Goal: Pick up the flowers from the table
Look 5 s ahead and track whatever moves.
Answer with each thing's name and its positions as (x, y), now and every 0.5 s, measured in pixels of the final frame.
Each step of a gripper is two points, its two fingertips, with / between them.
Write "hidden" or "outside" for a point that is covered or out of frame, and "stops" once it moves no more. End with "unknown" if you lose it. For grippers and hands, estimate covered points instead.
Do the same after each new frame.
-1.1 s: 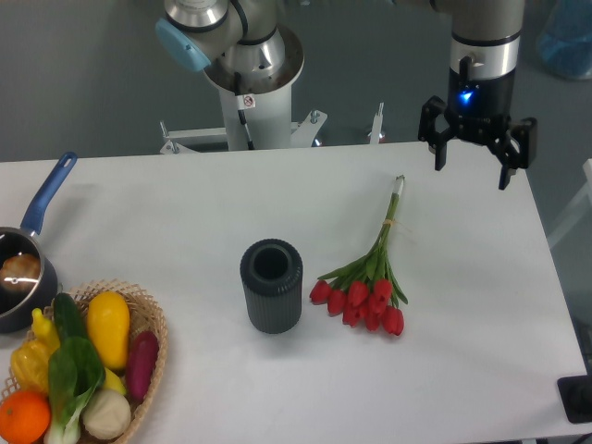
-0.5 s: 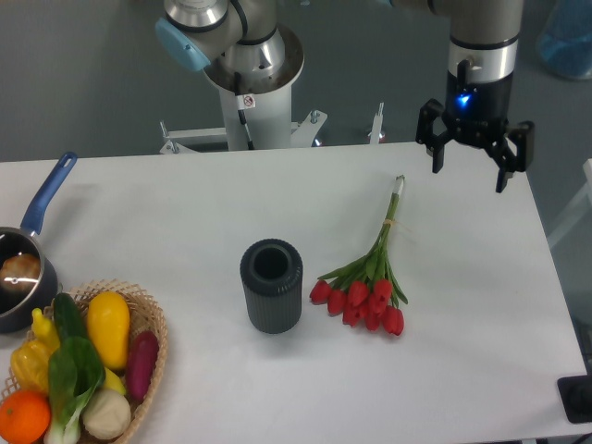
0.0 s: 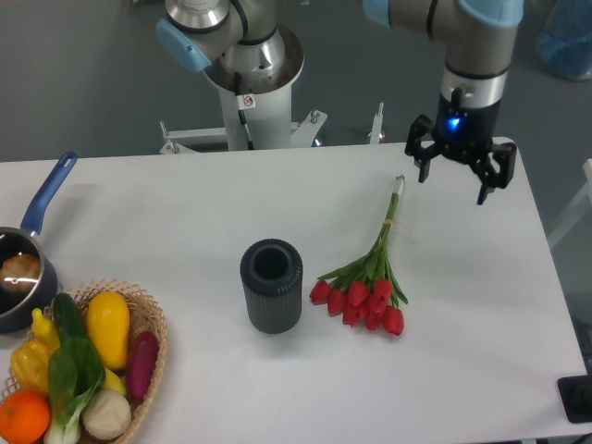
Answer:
gripper: (479, 200)/(425, 180) (457, 217)/(409, 194) (443, 230)/(397, 207) (444, 234)/(397, 213) (444, 239)/(397, 218) (442, 243)/(396, 222) (430, 253)/(386, 231) (421, 263)/(377, 240) (411, 270)/(368, 246) (404, 273)/(363, 249) (403, 274)/(362, 250)

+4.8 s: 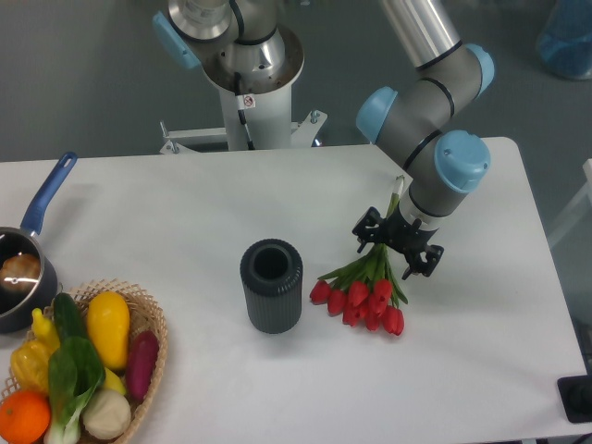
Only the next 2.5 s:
bouquet of red tulips: (369, 275) (369, 275) (372, 276) (381, 278) (401, 289) (410, 290)
gripper: (403, 274)/(362, 250) (395, 273)/(366, 255) (389, 270)/(374, 261) (393, 270)/(382, 263) (421, 272)/(407, 266) (433, 279)/(417, 272)

